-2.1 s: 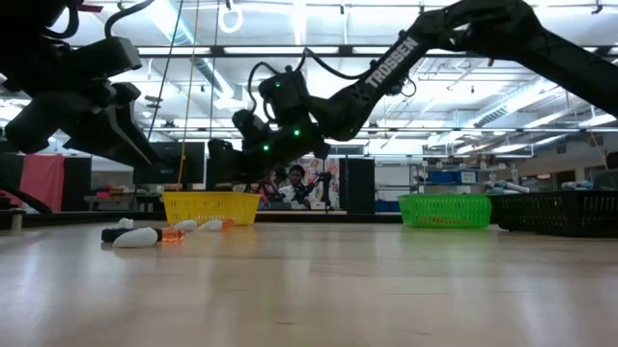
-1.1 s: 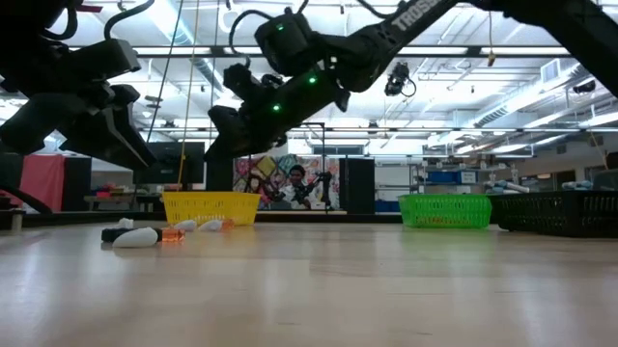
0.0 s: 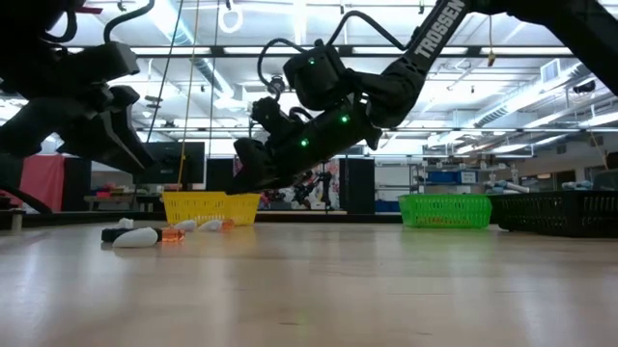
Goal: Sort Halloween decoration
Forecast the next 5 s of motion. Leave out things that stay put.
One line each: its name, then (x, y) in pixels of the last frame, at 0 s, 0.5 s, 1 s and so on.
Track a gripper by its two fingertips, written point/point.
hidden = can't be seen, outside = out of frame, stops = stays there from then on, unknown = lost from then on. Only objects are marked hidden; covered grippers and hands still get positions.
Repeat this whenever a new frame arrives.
robot's left gripper: (150, 165)/(142, 171) (155, 182)/(146, 190) (151, 186)/(142, 194) stops
robot's right gripper: (228, 191)/(240, 190) (233, 203)/(247, 202) (225, 221)/(241, 220) (226, 220)/(243, 219) (224, 220)/(244, 219) (222, 207)/(241, 209) (214, 204)/(235, 207) (205, 230)/(226, 230) (213, 241)/(223, 239) (218, 235)/(227, 235) (251, 220)/(258, 218)

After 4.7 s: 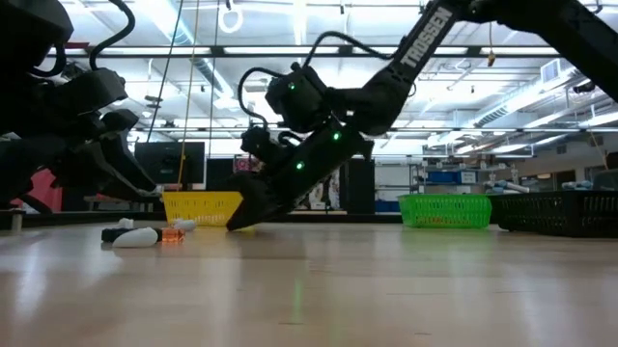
white and orange decoration: hidden (267, 200) (343, 186) (405, 181) hidden hidden hidden hidden hidden hidden hidden
small white ghost decoration: (123, 225) (123, 225) (123, 225) (123, 225) (123, 225) (123, 225) (123, 225) (123, 225) (123, 225) (118, 225) (109, 226)
robot's left gripper: (149, 189)/(140, 198) (150, 188)/(140, 197) (150, 187)/(141, 196) (150, 187)/(141, 196) (151, 187)/(141, 196) (158, 173)/(154, 182) (161, 175)/(164, 177) (168, 167)/(174, 169) (148, 196)/(149, 197) (126, 224)/(131, 225) (111, 227)/(114, 228)
robot's right gripper: (230, 230)/(237, 228) (265, 205)/(271, 203) (335, 190)/(340, 189) (402, 177)/(410, 174) (431, 181)/(439, 178) (423, 177)/(435, 174) (320, 115)/(329, 120) (307, 119)/(315, 129) stops

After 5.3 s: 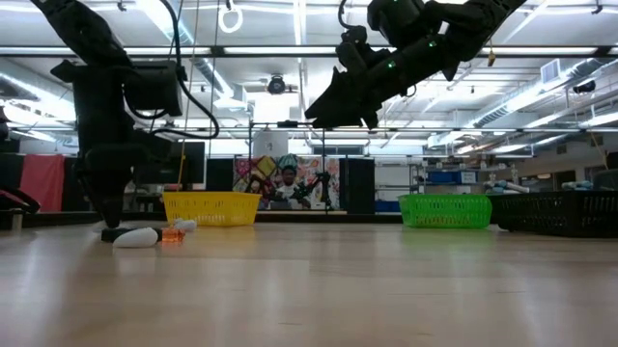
small white ghost decoration: (108, 226) (152, 196) (196, 167) hidden hidden hidden hidden hidden hidden hidden hidden
small white ghost decoration: (186, 226) (186, 226) (186, 226) (186, 226) (186, 226) (186, 226) (186, 226) (186, 226) hidden hidden (178, 215)
robot's left gripper: (112, 227)/(112, 227) (129, 217)/(130, 217) (203, 164)/(203, 164) (212, 190)/(213, 191) (210, 203)/(214, 205) (217, 172)/(222, 174) (218, 166)/(215, 167) (200, 197)/(196, 201) (193, 225)/(191, 232) (186, 232)/(185, 234) (183, 228)/(182, 229)

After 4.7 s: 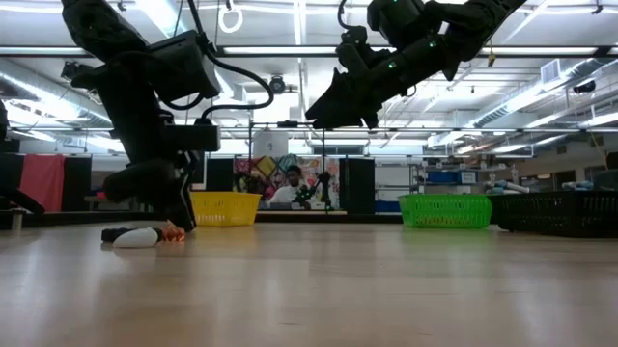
small white ghost decoration: hidden (178, 215) (211, 182) hidden hidden hidden hidden hidden hidden hidden hidden
robot's left gripper: (185, 233)/(184, 234) (189, 216)/(188, 217) (221, 182)/(220, 184) (228, 184)/(229, 185) (223, 179)/(225, 184) (200, 172)/(200, 174) (173, 211)/(180, 212) (172, 213)/(184, 214) (175, 217)/(188, 217) (177, 227)/(189, 229) (175, 232)/(180, 233)

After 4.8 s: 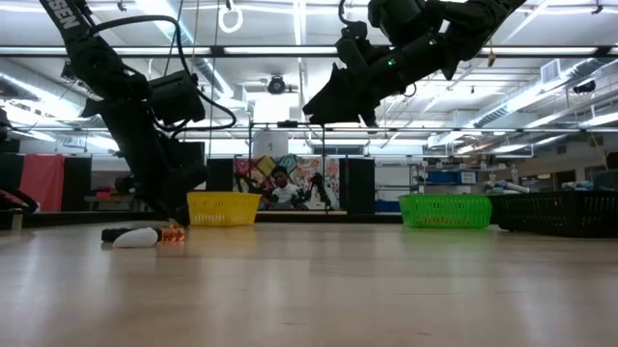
small white ghost decoration: (177, 224) (178, 224) (179, 224) (181, 224) (182, 225) (182, 225) (181, 225) (181, 225) hidden hidden (194, 210)
robot's left gripper: (174, 231)/(182, 232) (185, 229)/(187, 229) (191, 225)/(192, 225) (193, 225)/(193, 225) (196, 208)/(196, 208) (179, 214)/(189, 214) (178, 229)/(188, 230) (176, 230)/(185, 231) (175, 230)/(183, 232) (181, 226)/(182, 226) (190, 213)/(191, 213)

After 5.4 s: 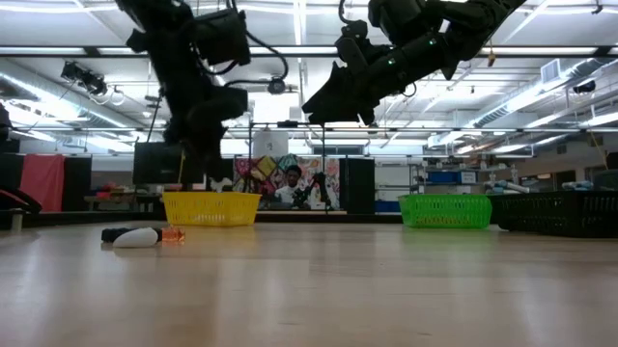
small black decoration: (116, 235) (116, 235) (116, 235) (116, 235) (116, 235) (116, 235) (126, 229) (176, 196) (197, 196) (219, 196) (245, 183)
translucent orange decoration: (173, 235) (173, 235) (173, 235) (173, 235) (173, 235) (173, 235) (178, 235) (203, 236) stops
robot's left gripper: (218, 181)/(219, 181) (206, 181)/(207, 181) (224, 159)/(227, 160) (149, 161)/(138, 159) (126, 214)/(110, 218) (114, 231)/(95, 236) (105, 245)/(103, 246) (163, 199)/(163, 199) (180, 205)/(180, 205) (197, 210)/(197, 210) (257, 179)/(257, 179)
robot's right gripper: (303, 109)/(309, 119) (303, 109)/(309, 119) (305, 113)/(311, 122) (313, 100)/(319, 108) (312, 97)/(318, 106) (311, 95)/(317, 104) (311, 94)/(317, 104) (329, 116)/(333, 123) (314, 127)/(320, 133) (278, 162)/(282, 165) (274, 165)/(283, 159)

